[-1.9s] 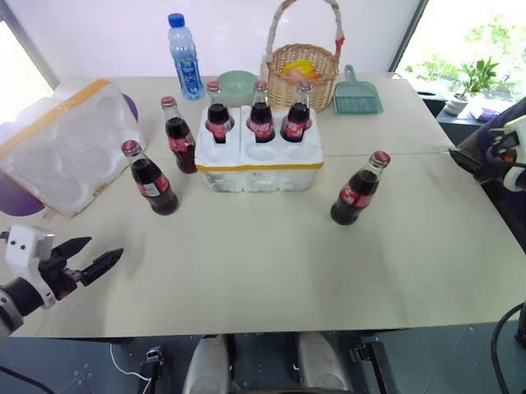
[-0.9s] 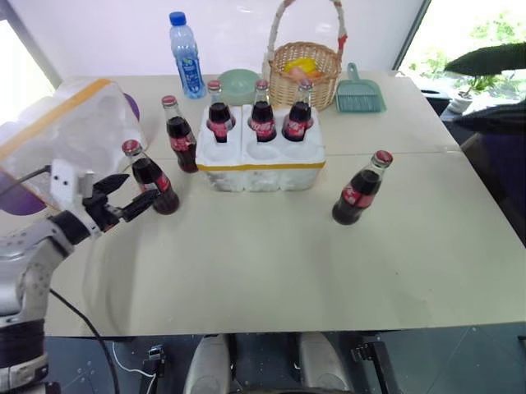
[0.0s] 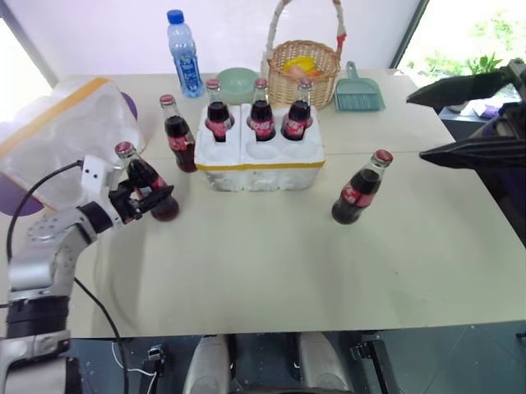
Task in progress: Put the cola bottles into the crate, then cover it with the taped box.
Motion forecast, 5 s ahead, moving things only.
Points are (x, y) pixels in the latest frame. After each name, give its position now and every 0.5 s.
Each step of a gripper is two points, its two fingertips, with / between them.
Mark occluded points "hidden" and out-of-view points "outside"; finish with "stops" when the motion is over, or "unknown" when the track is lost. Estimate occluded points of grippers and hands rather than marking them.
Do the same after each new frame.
glass cola bottle: (149, 184) (215, 105) (261, 109) (275, 137) (270, 138) (267, 138) (267, 138) (264, 138) (267, 137) stops
glass cola bottle: (181, 137) (190, 134) (187, 134) (190, 134) (188, 134) (186, 134) (186, 134) (181, 136) (167, 111) (185, 85) (221, 122)
white foam box with yellow tape: (66, 145) (76, 140) (72, 140) (76, 140) (74, 141) (71, 142) (71, 142) (68, 143) (71, 142) stops
left gripper: (145, 174)/(174, 187) (222, 103)/(250, 122) (265, 107)/(285, 121) (278, 125)/(294, 144) (191, 128)/(218, 142) (158, 140)/(187, 150) (170, 132)/(198, 141) (173, 129)/(199, 139) (164, 100)/(186, 113) (187, 74)/(206, 90) (218, 112)/(240, 129)
right gripper: (406, 100)/(418, 155) (400, 108)/(405, 159) (411, 108)/(406, 154) (404, 113)/(394, 155) (404, 115)/(393, 155) (400, 113)/(387, 152) (394, 113)/(380, 151) (388, 116)/(376, 154) (385, 119)/(376, 159) (386, 121)/(376, 160) (388, 124)/(374, 160)

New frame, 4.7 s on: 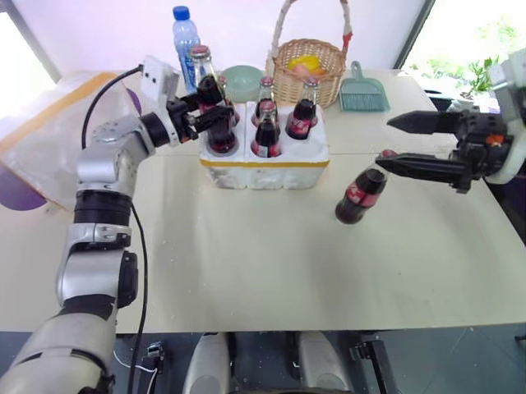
glass cola bottle: (214, 103) (226, 134) (228, 136) (226, 138) (226, 138) (225, 138) (222, 137) (220, 136) (220, 136) (216, 137) (214, 137)
glass cola bottle: (365, 189) (371, 190) (371, 190) (367, 190) (367, 190) (362, 173) (349, 130) (329, 101) (310, 128) (302, 136) (301, 136)
left gripper: (213, 94)/(233, 110) (222, 124)/(245, 142) (193, 90)/(218, 106) (230, 146)/(238, 182) (254, 171)/(262, 209) (253, 164)/(263, 201) (243, 153)/(256, 188) (233, 140)/(247, 172) (228, 136)/(245, 170) (156, 151)/(174, 187) (58, 166)/(80, 202)
right gripper: (386, 123)/(375, 161) (390, 124)/(374, 159) (432, 130)/(410, 162) (422, 192)/(399, 214) (388, 193)/(362, 208) (365, 169)/(342, 183) (346, 127)/(326, 139) (322, 98)/(304, 108) (310, 125)/(289, 145) (382, 111)/(365, 138) (410, 103)/(396, 135)

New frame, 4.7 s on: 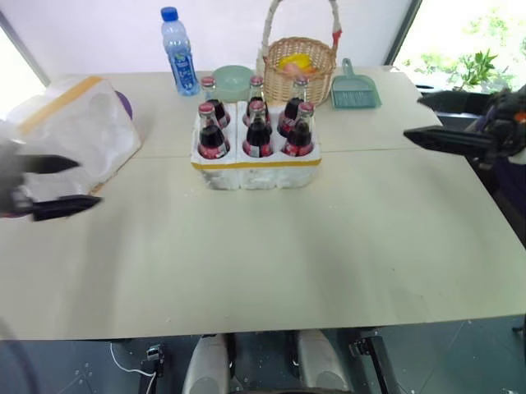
glass cola bottle: (258, 136) (261, 136) (265, 136) (265, 136) (265, 136) (266, 136) (268, 136) stops
glass cola bottle: (212, 138) (216, 137) (219, 136) (219, 136) (219, 136) (221, 136) (223, 136) stops
glass cola bottle: (299, 136) (303, 136) (307, 136) (307, 136) (307, 136) (308, 136) stops
white foam box with yellow tape: (60, 144) (64, 142) (68, 140) (70, 136) (69, 134) (74, 94) (129, 67) (215, 55) (267, 52) (269, 76) (272, 104)
left gripper: (81, 164)/(104, 199) (43, 167)/(64, 203) (4, 171)/(25, 207) (30, 163)/(49, 195) (38, 171)/(52, 194) (43, 143)/(54, 163) (86, 104)/(94, 123) (153, 65)/(158, 82) (191, 45)/(194, 61) (192, 67)/(195, 83) (197, 104)/(197, 126)
right gripper: (416, 100)/(403, 133) (406, 105)/(392, 137) (395, 109)/(381, 140) (409, 112)/(391, 141) (410, 113)/(389, 139) (408, 118)/(390, 147) (408, 124)/(391, 154) (409, 128)/(391, 159) (409, 133)/(390, 164) (408, 138)/(390, 168) (408, 144)/(389, 172)

